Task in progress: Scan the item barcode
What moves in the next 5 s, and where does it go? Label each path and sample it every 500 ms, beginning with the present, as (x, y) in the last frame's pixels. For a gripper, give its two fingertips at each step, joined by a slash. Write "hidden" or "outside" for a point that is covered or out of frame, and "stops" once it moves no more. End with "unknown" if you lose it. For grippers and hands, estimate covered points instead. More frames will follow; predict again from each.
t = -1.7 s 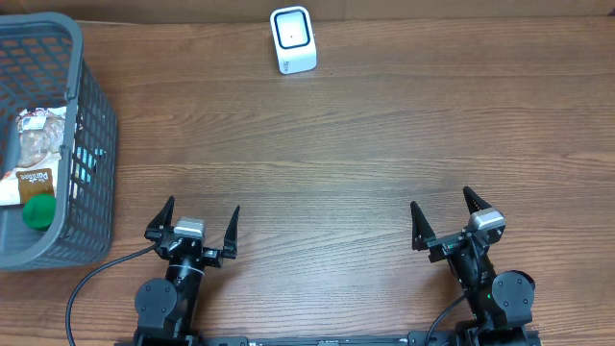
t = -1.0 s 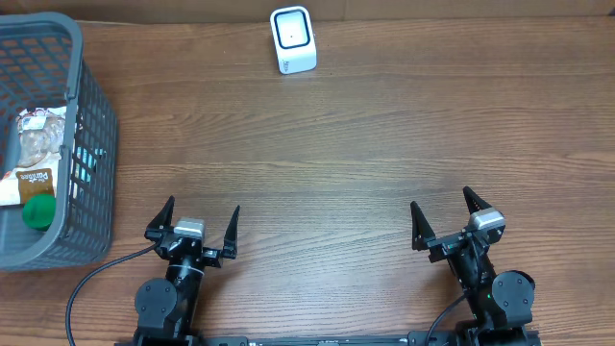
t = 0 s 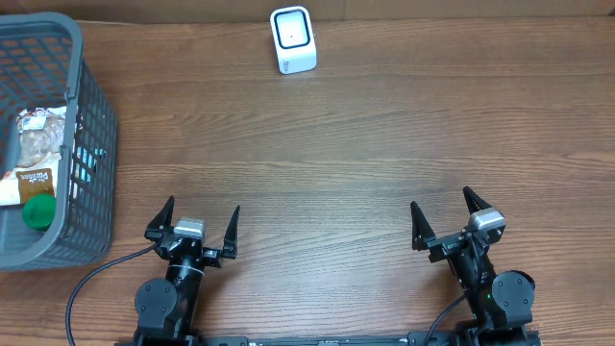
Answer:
robot's left gripper: (176, 199)/(228, 206) (176, 199)/(228, 206) (176, 199)/(228, 206) (179, 197)/(231, 206) (161, 181)/(220, 192) (174, 133)/(232, 145) (217, 115)/(249, 115) (71, 120)/(120, 82) outside/(9, 128) outside/(27, 164) (22, 244)/(48, 196)

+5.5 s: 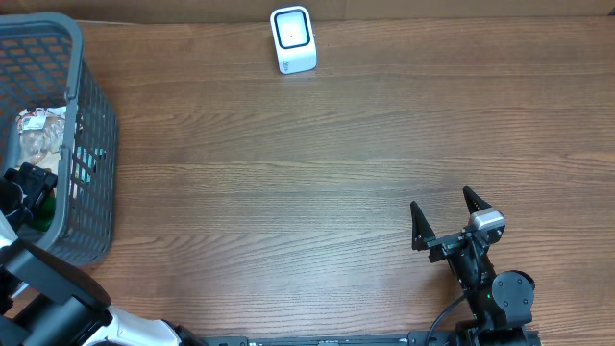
green-lidded jar: (41, 213) (41, 213) (41, 213) (41, 213) hidden hidden (4, 135) (66, 77) (178, 101) (243, 136) (264, 161)
robot's left gripper: (25, 238)/(52, 192) (30, 230)/(57, 186) (48, 232)/(70, 199) (49, 229)/(68, 202) (52, 229)/(67, 206) (37, 215)/(52, 191) outside (36, 76)/(62, 51) (164, 91)/(195, 80) (230, 125)/(257, 119) (252, 156)/(275, 152)

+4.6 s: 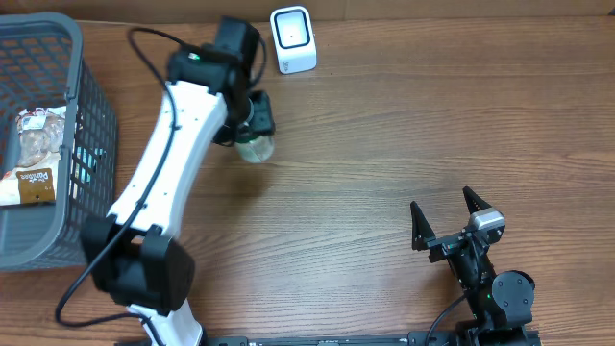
green-lidded jar: (254, 142) (266, 166) (267, 168) (266, 162) (263, 154) (258, 139) stops
robot's left gripper: (238, 134)/(264, 129) (253, 159)/(276, 155) (254, 160)/(277, 157) (252, 163)/(275, 159) (248, 143)/(271, 140) (244, 134)/(266, 130) (235, 143)/(273, 136) (229, 94)/(274, 85) (77, 86)/(131, 46) outside (1, 193)/(25, 147)

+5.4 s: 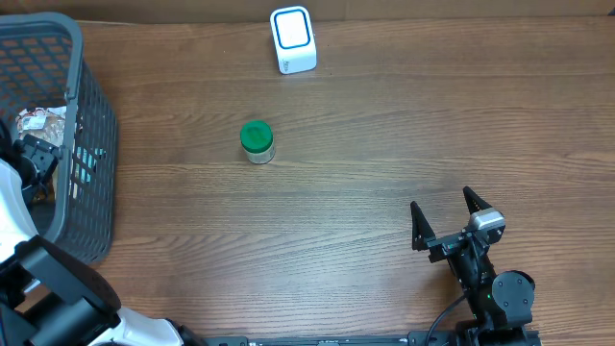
cream and brown snack pouch: (36, 158) (36, 158) (38, 157) (42, 157) stops
robot's left gripper: (29, 201)/(51, 162) (55, 202)/(77, 171) (61, 187)/(65, 182) (65, 190)/(65, 189) (23, 176)/(46, 146) (21, 167)/(59, 147) (19, 162)/(65, 147) (36, 156)/(48, 152) (41, 155)/(41, 155) (18, 139)/(18, 139) (1, 157)/(48, 137)

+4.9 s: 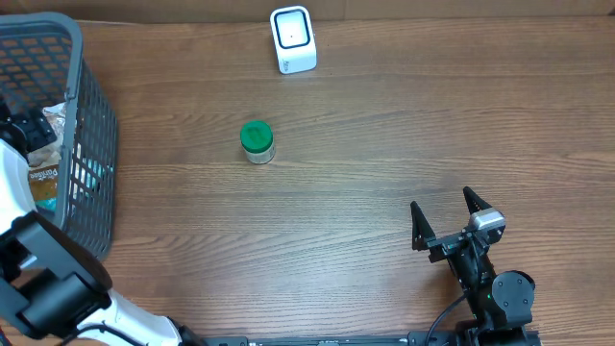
cream and brown snack pouch: (44, 153) (45, 153) (47, 151) (40, 140) (20, 110) (51, 98) (149, 113) (253, 145) (316, 166) (317, 172) (317, 172)
robot's left gripper: outside/(39, 130) (26, 162)/(66, 144) (44, 151)/(48, 149) (38, 143)/(38, 143) outside outside (174, 106)/(174, 106) (290, 137)/(290, 137) (309, 157)/(310, 157) (282, 154)/(323, 144) (267, 69)/(321, 64)

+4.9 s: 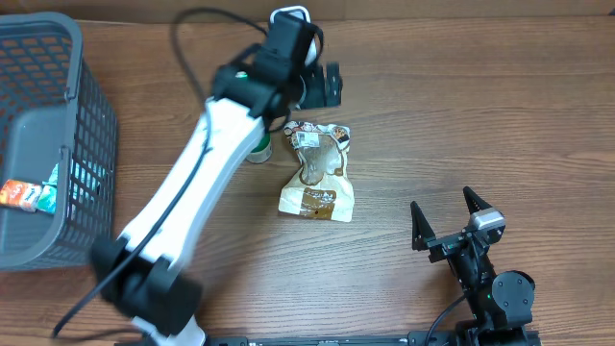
teal plastic packet: (74, 176) (74, 176) (74, 176) (74, 176) (74, 176) (74, 176) (74, 176) (71, 170) (51, 139) (41, 99) (134, 94)
robot's left gripper: (280, 85)/(330, 79) (96, 63)/(157, 35) outside/(2, 103) outside/(12, 150) (47, 185)/(67, 163) (64, 184)/(93, 156) (80, 180)/(88, 173) (83, 181)/(85, 179) (49, 135)/(50, 133) (11, 98)/(13, 95) (157, 113)/(161, 112)

